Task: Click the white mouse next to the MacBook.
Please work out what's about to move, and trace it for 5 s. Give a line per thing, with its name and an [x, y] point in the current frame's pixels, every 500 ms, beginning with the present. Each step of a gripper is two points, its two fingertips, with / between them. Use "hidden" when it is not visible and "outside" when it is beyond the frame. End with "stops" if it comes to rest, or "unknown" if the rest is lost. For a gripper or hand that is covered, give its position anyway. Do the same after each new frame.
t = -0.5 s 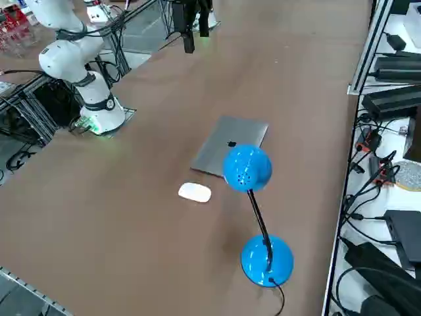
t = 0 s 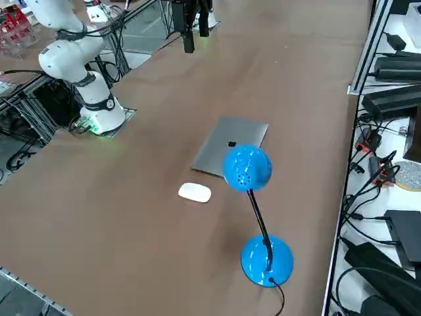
gripper: [190, 53]/[205, 38] [188, 60]/[204, 45] [186, 106]/[201, 87] [190, 138]/[198, 128] [191, 154]/[193, 151] [192, 165]/[193, 164] [191, 175]/[191, 175] [189, 179]/[189, 179] [189, 183]/[189, 183] [188, 184]/[188, 183] [190, 177]/[190, 177]

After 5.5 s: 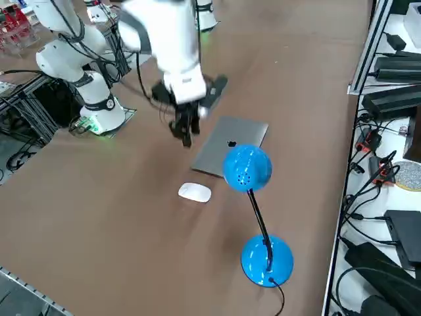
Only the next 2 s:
gripper: [188, 145]/[195, 135] [198, 96]/[213, 78] [204, 52]/[218, 38] [195, 39]/[210, 25] [190, 38]/[203, 25]

